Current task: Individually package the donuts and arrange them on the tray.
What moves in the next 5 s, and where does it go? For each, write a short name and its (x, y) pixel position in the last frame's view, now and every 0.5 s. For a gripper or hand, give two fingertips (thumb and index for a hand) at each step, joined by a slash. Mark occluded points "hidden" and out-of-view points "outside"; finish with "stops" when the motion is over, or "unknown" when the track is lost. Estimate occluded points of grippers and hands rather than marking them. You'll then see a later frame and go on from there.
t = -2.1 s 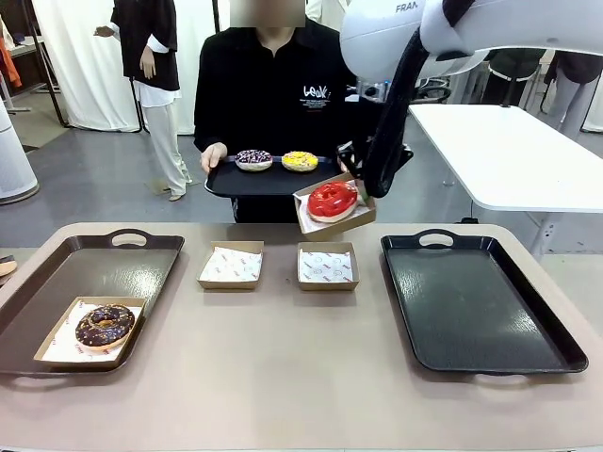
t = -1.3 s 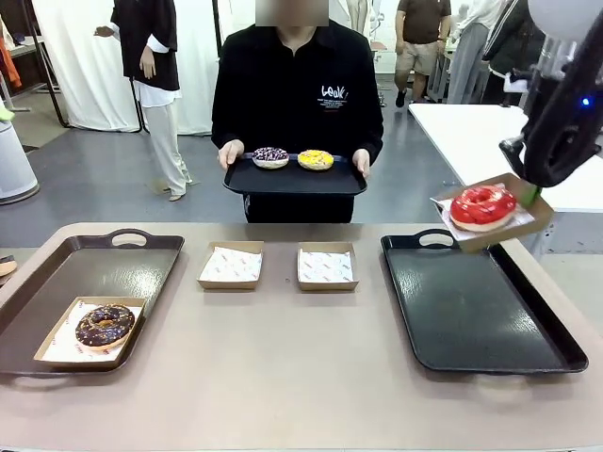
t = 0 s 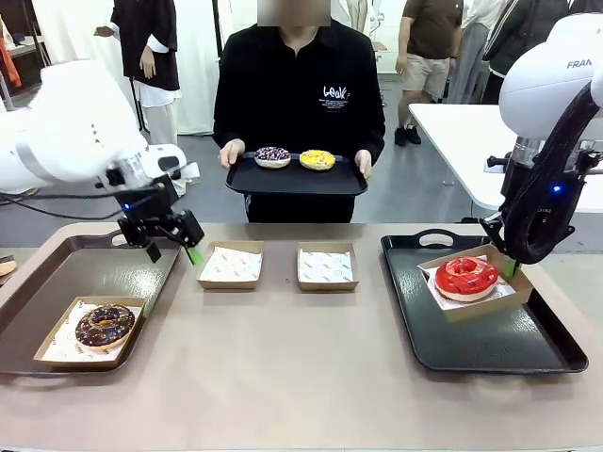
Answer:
red glazed donut: (466, 279) (466, 279) (466, 279) (465, 282) (462, 288) (459, 297) (459, 302) (459, 302) (454, 309) (447, 313) (442, 311)
paper-lined cardboard box: (476, 282) (476, 282) (476, 282) (475, 285) (470, 291) (467, 301) (467, 306) (467, 306) (462, 313) (455, 316) (450, 315)
robot's left gripper: (196, 261)/(159, 259) (212, 264)/(175, 261) (211, 266)/(174, 263) (211, 264)/(174, 261) (208, 243)/(167, 249) (217, 247)/(176, 253) (227, 248)/(187, 249) (228, 253)/(190, 249) (228, 255)/(191, 250) stops
robot's right gripper: (510, 275)/(509, 275) (510, 274)/(509, 274) (510, 274)/(509, 274) (509, 277)/(509, 277) (505, 283)/(504, 283) (502, 296)/(501, 296) (500, 299)/(499, 299) (500, 301)/(499, 301) (493, 311)/(492, 311) (485, 311)/(485, 311) (478, 309)/(478, 309)

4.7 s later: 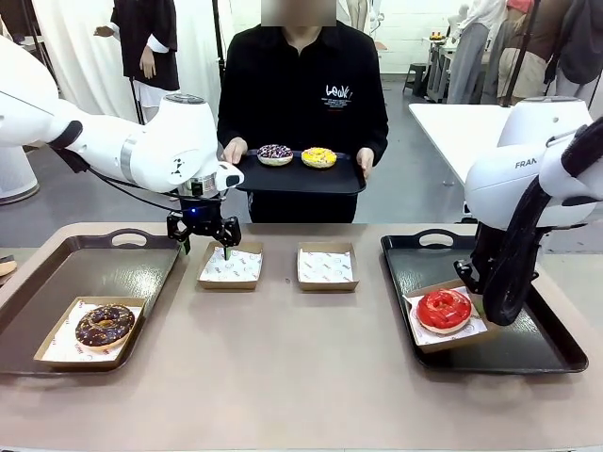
paper-lined cardboard box: (232, 266) (232, 266) (232, 266) (232, 266) (232, 266) (231, 265) (230, 265) (230, 265) (228, 244) (224, 217) (224, 205)
hand on the left: (236, 162)/(230, 168) (236, 161)/(230, 167) (236, 160)/(230, 166) (235, 160)/(229, 167) (235, 160)/(229, 167) (236, 160)/(229, 166) (236, 159)/(229, 166) (236, 159)/(229, 166) (243, 152)/(231, 160) (274, 147)/(260, 156) (297, 151)/(287, 162)
robot's left gripper: (226, 257)/(189, 252) (225, 258)/(188, 252) (225, 259)/(188, 253) (225, 264)/(189, 259) (221, 262)/(191, 260) (212, 263)/(195, 262) (207, 265)/(200, 265) (203, 264)/(203, 264) (203, 253)/(203, 253) (191, 206)/(191, 206) (196, 198)/(195, 198)
robot's right gripper: (482, 309)/(481, 309) (479, 307)/(479, 307) (483, 313)/(482, 313) (482, 314)/(482, 314) (485, 314)/(480, 314) (494, 316)/(473, 316) (507, 312)/(462, 313) (514, 307)/(464, 305) (542, 292)/(492, 279) outside outside

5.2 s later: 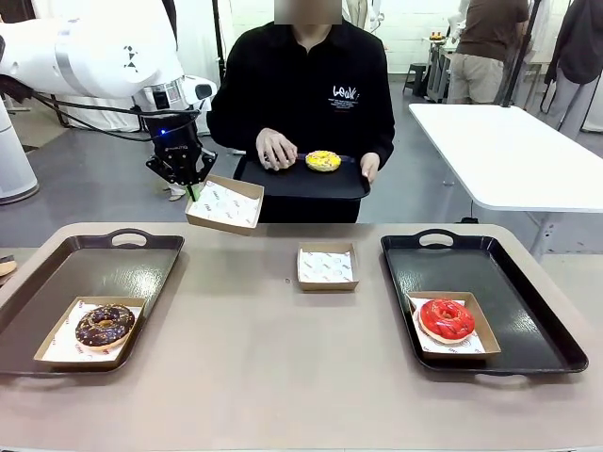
chocolate donut with pink and white sprinkles: (278, 158) (258, 133) (244, 171) (229, 210) (229, 211) (229, 211) (229, 211) (221, 210) (177, 209) (117, 234) (107, 250)
yellow glazed donut: (323, 161) (324, 161) (331, 162) (337, 163) (332, 164) (312, 164) (309, 164) (312, 163) (324, 161) stops
paper-lined cardboard box: (225, 204) (225, 204) (225, 206) (225, 207) (225, 208) (225, 208) (225, 208) (217, 207) (170, 206) (108, 231) (98, 246)
small black serving tray: (301, 176) (303, 177) (311, 178) (319, 178) (314, 179) (292, 178) (288, 178) (292, 177) (303, 174) (308, 171) (306, 170)
hand on the left: (296, 154)/(286, 166) (279, 135)/(263, 136) (274, 156)/(258, 161) (269, 178)/(253, 186) (229, 162)/(225, 180) (230, 171)/(221, 176) (226, 172)/(218, 176) (230, 171)/(221, 175) (241, 166)/(233, 172) (248, 164)/(239, 169) (247, 163)/(238, 169)
hand on the right: (365, 174)/(371, 180) (367, 173)/(373, 180) (374, 175)/(380, 181) (381, 176)/(387, 182) (376, 175)/(383, 180) (355, 174)/(362, 180) (352, 174)/(359, 179) (355, 174)/(363, 179) (367, 172)/(374, 177) stops
robot's left gripper: (195, 198)/(195, 198) (195, 198)/(194, 198) (195, 198)/(194, 198) (195, 198)/(194, 198) (195, 198)/(194, 198) (195, 198)/(194, 198) (195, 198)/(194, 198) (194, 198)/(194, 198) (138, 195)/(137, 195) (75, 225)/(74, 225) (64, 241)/(64, 242)
robot's right gripper: outside outside outside outside outside outside outside outside outside (491, 153)/(459, 117) (437, 235)/(396, 215)

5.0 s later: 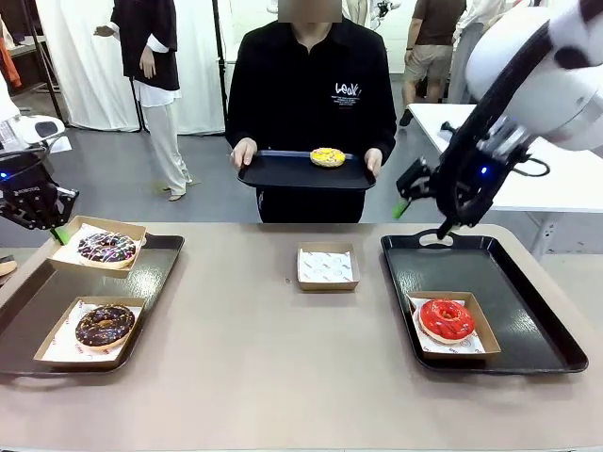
chocolate donut with pink and white sprinkles: (107, 250) (107, 247) (107, 250) (110, 248) (114, 244) (113, 247) (114, 247) (115, 248) (122, 252) (124, 256) (129, 261)
paper-lined cardboard box: (98, 246) (100, 242) (99, 246) (102, 243) (107, 238) (108, 240) (108, 241) (109, 241) (116, 247) (117, 250) (123, 255)
robot's left gripper: (64, 241)/(64, 242) (66, 237)/(66, 237) (65, 240)/(65, 240) (71, 237)/(71, 237) (77, 223)/(77, 223) (78, 226)/(78, 226) (78, 226)/(78, 226) (80, 228)/(79, 228) (88, 235)/(87, 235) (88, 239)/(88, 239) (94, 245)/(94, 245)
robot's right gripper: (437, 235)/(396, 215) (439, 255)/(397, 236) (437, 255)/(396, 236) (432, 255)/(389, 241) (399, 235)/(355, 228) (373, 243)/(332, 240) (372, 243)/(332, 239) (369, 245)/(330, 241) (368, 257)/(331, 253) (372, 265)/(334, 262) (372, 267)/(334, 263)

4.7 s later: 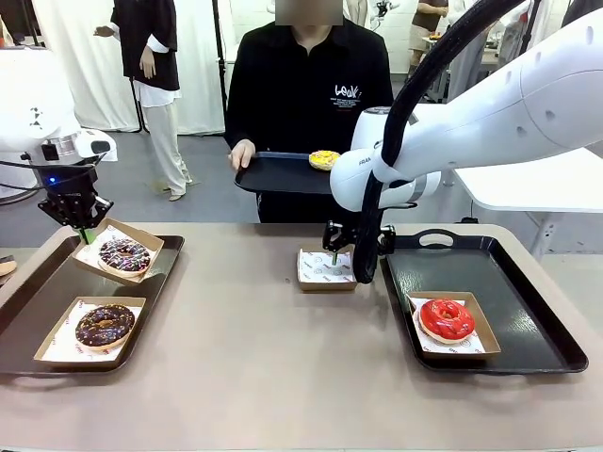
chocolate donut with pink and white sprinkles: (124, 258) (132, 262) (138, 266) (138, 266) (135, 269) stops
paper-lined cardboard box: (118, 251) (126, 257) (133, 261) (134, 262) (131, 266) stops
paper-lined cardboard box: (328, 266) (328, 266) (328, 266) (328, 266) (328, 266) (327, 266) (325, 266) (328, 255) (335, 224) (337, 188) (333, 186)
hand on the left: (245, 166)/(237, 170) (245, 166)/(237, 171) (246, 167)/(237, 172) (245, 167)/(237, 172) (245, 167)/(237, 172) (246, 167)/(237, 171) (246, 167)/(238, 171) (247, 167)/(238, 171) (262, 155)/(252, 161) (296, 125)/(287, 135) (328, 158)/(345, 157)
robot's left gripper: (89, 241)/(88, 241) (99, 248)/(99, 248) (104, 249)/(104, 249) (105, 252)/(104, 251) (120, 251)/(87, 248) (122, 250)/(84, 246) (123, 246)/(82, 243) (108, 221)/(70, 228) (8, 201)/outside outside outside
robot's right gripper: (372, 266)/(334, 263) (372, 267)/(334, 263) (372, 267)/(334, 264) (372, 268)/(334, 264) (354, 271)/(347, 270) (354, 271)/(347, 271) (351, 271)/(350, 270) (355, 260)/(355, 260) (372, 210)/(371, 210) (370, 189)/(370, 189) (365, 187)/(365, 187)

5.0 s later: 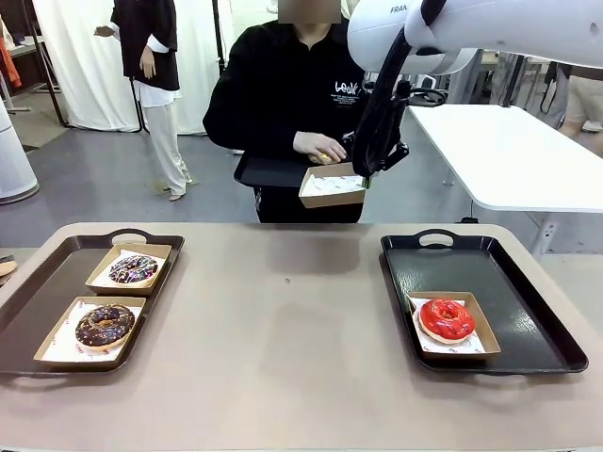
yellow glazed donut: (323, 155) (327, 164) (331, 173) (333, 180) (334, 186) (334, 186) (334, 186) (334, 187) (361, 189) (411, 204) (433, 244)
paper-lined cardboard box: (333, 186) (332, 186) (331, 186) (331, 187) (331, 187) (331, 187) (331, 187) (334, 189) (369, 191) (422, 205) (445, 244)
small black serving tray: (302, 169) (306, 169) (309, 169) (308, 170) (303, 171) (294, 173) (285, 174) (284, 174) (305, 169) (344, 158) (386, 145)
hand on the left: (328, 158)/(345, 157) (338, 164)/(345, 168) (347, 169)/(346, 179) (320, 161)/(314, 172) (267, 145)/(261, 153) (248, 153)/(241, 161) (229, 162)/(221, 169) (221, 167)/(213, 174) (242, 165)/(236, 174) (292, 159)/(290, 170) (357, 153)/(357, 161)
hand on the right: outside outside outside outside outside outside outside (345, 165)/(352, 171) (361, 160)/(368, 164) (384, 146)/(392, 148) (400, 130)/(414, 131)
robot's right gripper: (365, 187)/(365, 187) (364, 187)/(364, 187) (364, 187)/(364, 187) (364, 187)/(364, 187) (364, 187)/(364, 187) (364, 187)/(364, 187) (364, 187)/(364, 187) (364, 187)/(364, 187) (397, 187)/(396, 187) (479, 201)/(478, 201) (476, 241)/(476, 241)

